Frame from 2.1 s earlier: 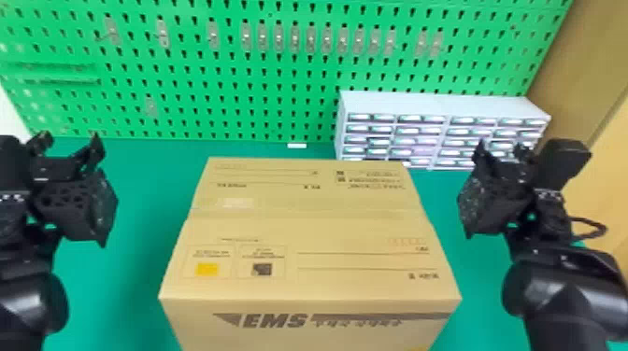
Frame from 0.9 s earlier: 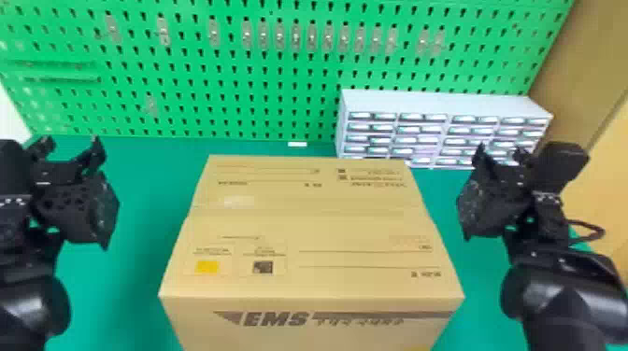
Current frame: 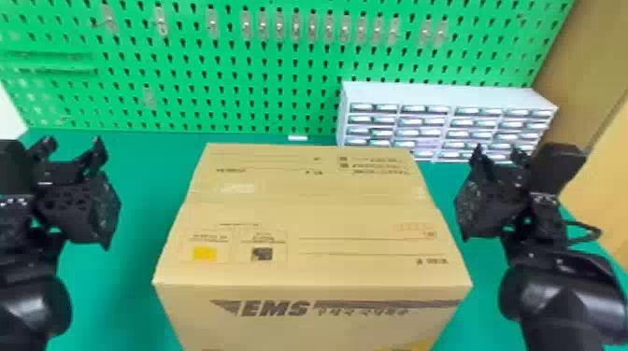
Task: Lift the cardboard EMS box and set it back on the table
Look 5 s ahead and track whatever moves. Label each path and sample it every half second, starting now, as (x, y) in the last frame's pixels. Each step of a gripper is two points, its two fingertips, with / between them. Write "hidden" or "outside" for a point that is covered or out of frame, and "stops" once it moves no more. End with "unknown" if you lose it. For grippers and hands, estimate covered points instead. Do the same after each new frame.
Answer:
cardboard EMS box: (311, 257) (312, 252) (312, 246) (312, 243) (313, 241) (313, 238) (313, 238) (313, 238) (300, 236) (286, 235) (283, 235)
left gripper: (51, 138)/(99, 138) (51, 138)/(100, 138) (51, 138)/(100, 138) (52, 141)/(100, 140) (53, 145)/(101, 143) (54, 148)/(101, 146) (61, 150)/(108, 149) (73, 149)/(118, 148) (89, 147)/(133, 147) (102, 145)/(146, 145) (107, 144)/(151, 144)
right gripper: (478, 145)/(515, 148) (477, 143)/(515, 146) (475, 142)/(514, 144) (475, 143)/(514, 146) (476, 146)/(514, 149) (476, 149)/(513, 152) (472, 155)/(511, 158) (463, 152)/(501, 155) (443, 146)/(480, 148) (427, 143)/(465, 144) (422, 142)/(461, 143)

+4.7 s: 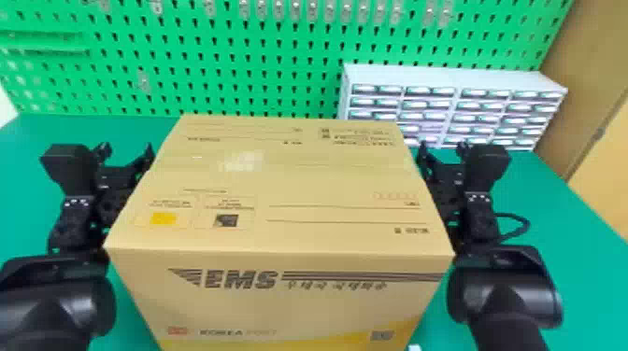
cardboard EMS box: (283, 235) (283, 235) (283, 235) (283, 235) (283, 235) (281, 228) (278, 209) (274, 195) stops
left gripper: (106, 145)/(150, 144) (107, 144)/(152, 143) (108, 143)/(153, 143) (108, 141)/(153, 142) (109, 140)/(154, 141) (105, 131)/(151, 133) (94, 110)/(141, 112) (85, 93)/(135, 96) stops
right gripper: (423, 142)/(461, 143) (422, 141)/(461, 143) (421, 141)/(460, 143) (419, 141)/(458, 143) (417, 141)/(457, 143) (418, 130)/(457, 132) (420, 105)/(460, 104) (421, 88)/(463, 87) (421, 89)/(462, 88) (420, 89)/(462, 88) (420, 94)/(462, 92)

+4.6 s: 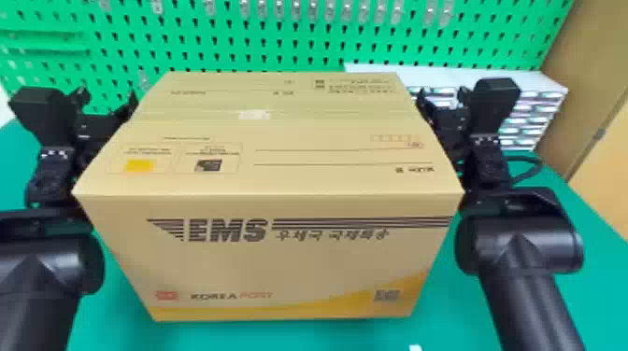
cardboard EMS box: (274, 195) (275, 199) (276, 204) (278, 208) (278, 221) (279, 232) stops
left gripper: (83, 89)/(133, 93) (86, 92)/(136, 96) (89, 96)/(138, 99) (92, 99)/(140, 102) (100, 120)/(147, 122) (108, 139)/(153, 140) (107, 145)/(151, 146) (87, 147)/(134, 147) (68, 148)/(115, 148) (61, 147)/(108, 146) (62, 145)/(109, 144)
right gripper: (420, 89)/(462, 88) (420, 95)/(462, 93) (421, 101)/(462, 99) (421, 107)/(461, 104) (416, 128)/(455, 125) (411, 146)/(449, 144) (413, 154)/(452, 153) (430, 157)/(468, 156) (454, 160)/(494, 161) (468, 161)/(508, 163) (469, 158)/(509, 160)

